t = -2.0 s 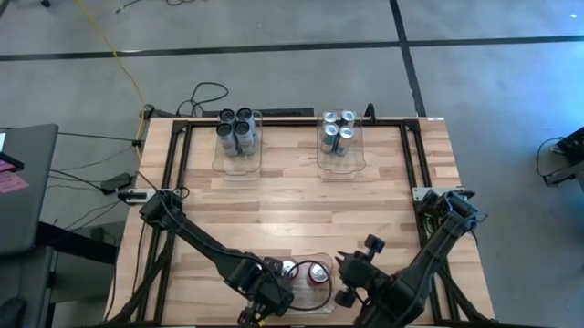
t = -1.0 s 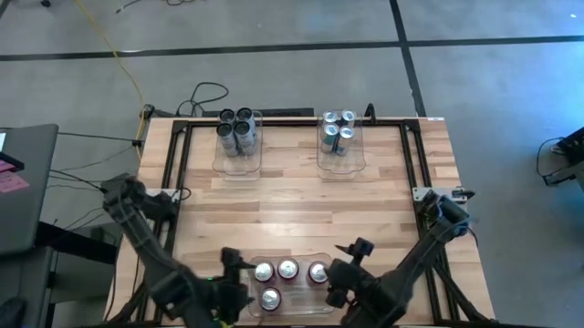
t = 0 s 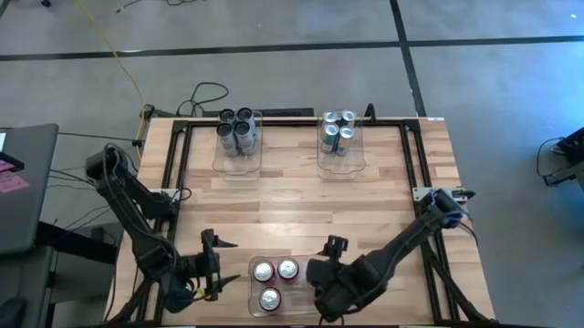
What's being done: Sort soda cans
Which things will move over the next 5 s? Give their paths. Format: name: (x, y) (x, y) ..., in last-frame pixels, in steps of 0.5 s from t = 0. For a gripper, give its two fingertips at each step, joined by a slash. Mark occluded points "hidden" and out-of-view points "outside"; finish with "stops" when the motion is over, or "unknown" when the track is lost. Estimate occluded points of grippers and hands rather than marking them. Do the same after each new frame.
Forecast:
robot's left gripper: (238, 248)/(240, 276) (236, 251)/(237, 279) (236, 251)/(237, 279) (236, 250)/(237, 278) (238, 248)/(239, 276) (238, 248)/(240, 276) (238, 248)/(240, 276) (231, 238)/(233, 258) (217, 199)/(217, 199) (208, 176)/(208, 176) (196, 152)/(196, 152)
robot's right gripper: (314, 282)/(319, 256) (314, 285)/(320, 257) (314, 284)/(320, 260) (310, 304)/(311, 281) (300, 305)/(300, 281) (296, 308)/(294, 279) (298, 312)/(296, 282) (303, 290)/(305, 263) (314, 229)/(317, 222) (321, 164)/(321, 164) (341, 119)/(341, 119)

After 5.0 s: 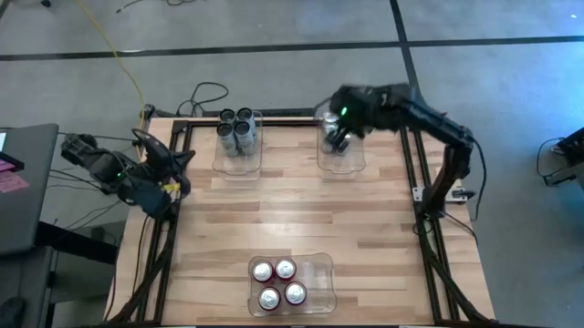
robot's left gripper: (196, 152)/(196, 152) (197, 152)/(197, 152) (224, 144)/(224, 144) (235, 131)/(235, 131) (225, 131)/(225, 131) (218, 121)/(218, 121) (208, 119)/(208, 119) (210, 119)/(210, 119) (224, 125)/(224, 125) (218, 116)/(218, 116) (214, 115)/(214, 115)
robot's right gripper: (341, 119)/(341, 119) (351, 85)/(351, 85) (352, 75)/(352, 75) (345, 85)/(345, 85) (357, 88)/(357, 88) (358, 114)/(358, 114) (368, 115)/(368, 115) (372, 116)/(372, 116) (373, 123)/(373, 123) (372, 130)/(372, 130) (359, 132)/(359, 132)

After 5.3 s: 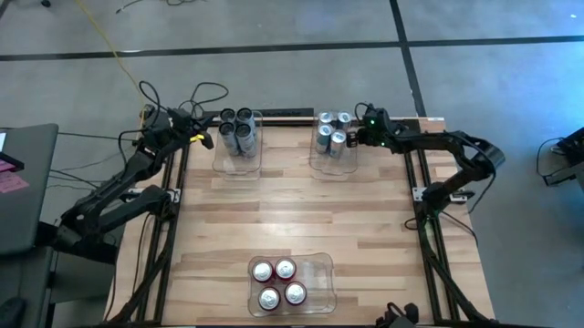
clear plastic tray: (334, 147) (328, 147) (322, 148) (318, 149) (314, 149) (303, 148) (292, 148) (288, 148) stops
slim silver and teal can: (323, 139) (317, 141) (311, 142) (307, 143) (303, 143) (292, 143) (281, 142) stops
slim silver and teal can: (337, 145) (331, 146) (326, 147) (321, 148) (318, 148) (308, 147) (297, 146) (293, 146) stops
slim silver and teal can: (324, 125) (317, 126) (311, 127) (306, 128) (302, 128) (292, 127) (280, 127) stops
slim silver and teal can: (342, 125) (336, 125) (329, 126) (324, 127) (321, 127) (310, 126) (298, 125) stops
robot's right gripper: (354, 133)/(354, 133) (348, 130)/(348, 130) (339, 129)/(339, 129) (338, 129)/(338, 129) (336, 142)/(336, 142) (321, 141)/(321, 141) (312, 137)/(312, 137) (308, 134)/(308, 134) (308, 133)/(308, 133) (303, 131)/(306, 125) (291, 141)/(301, 127)

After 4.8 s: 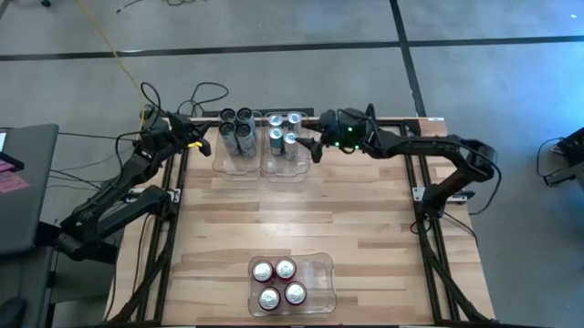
robot's right gripper: (295, 138)/(302, 125) (285, 148)/(295, 132) (286, 147)/(297, 131) (284, 147)/(294, 129) (284, 167)/(288, 155) (289, 156)/(289, 156) (286, 158)/(286, 158) (290, 152)/(290, 152) stops

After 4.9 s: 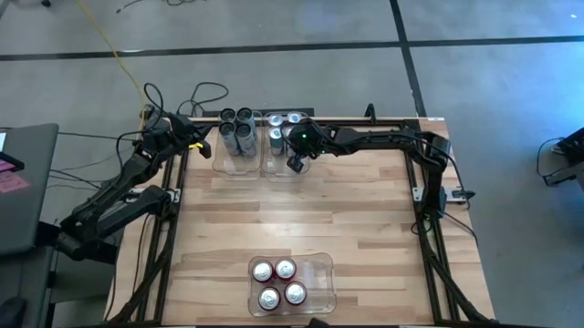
red soda can: (263, 272) (263, 272) (263, 272) (263, 272) (263, 272) (263, 272) (263, 272) (263, 272) (263, 272) (263, 272) (271, 263)
robot's left gripper: (212, 125)/(212, 125) (213, 126)/(213, 126) (218, 135)/(218, 135) (225, 163)/(225, 163) (233, 183)/(233, 183) (239, 204)/(239, 204) (244, 223)/(244, 223) (235, 257)/(235, 257) (241, 280)/(241, 280) (250, 284)/(250, 284) (260, 267)/(260, 267)
robot's right gripper: (290, 147)/(290, 147) (286, 154)/(288, 150) (299, 165)/(304, 156) (314, 190)/(315, 190) (309, 225)/(309, 220) (318, 252)/(319, 239) (321, 260)/(321, 250) (321, 257)/(321, 253) (317, 255)/(317, 251) (314, 254)/(315, 245) (316, 251)/(318, 241)

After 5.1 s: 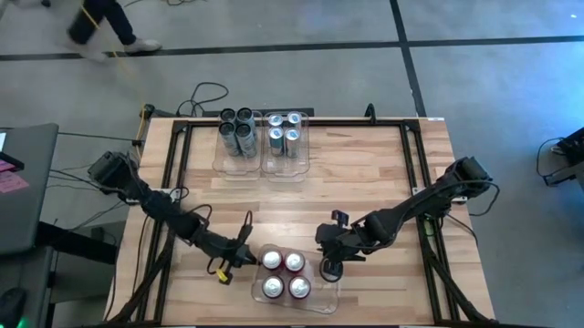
red soda can: (299, 287) (300, 277) (296, 266) (296, 262) (297, 261) (297, 261) (297, 261) (297, 261) (297, 261) (304, 257) (312, 250)
red soda can: (273, 261) (281, 245) (286, 232) (288, 228) (288, 228) (288, 228) (288, 228) (288, 228) (289, 228) (303, 222) (318, 216)
red soda can: (294, 263) (302, 253) (304, 244) (305, 241) (306, 241) (306, 241) (306, 241) (306, 241) (306, 241) (317, 238) (328, 234)
red soda can: (273, 287) (275, 269) (275, 254) (276, 249) (276, 249) (276, 249) (276, 249) (276, 249) (277, 249) (287, 241) (299, 230)
clear plastic tray: (297, 279) (300, 269) (299, 259) (300, 256) (300, 255) (300, 255) (300, 255) (300, 255) (301, 255) (310, 250) (318, 243)
robot's left gripper: (261, 265)/(261, 265) (270, 245)/(270, 245) (276, 228)/(276, 228) (278, 223)/(277, 225) (272, 212)/(271, 220) (250, 218)/(250, 223) (243, 243)/(243, 243) (252, 259)/(252, 259) (264, 262)/(264, 262) (275, 250)/(275, 250) (288, 235)/(288, 235)
robot's right gripper: (317, 251)/(319, 241) (318, 240)/(321, 230) (318, 236)/(322, 226) (319, 233)/(323, 223) (319, 230)/(324, 220) (322, 218)/(327, 209) (329, 202)/(330, 200) (340, 196)/(340, 196) (345, 210)/(345, 210) (349, 227)/(349, 227) (357, 231)/(357, 231)

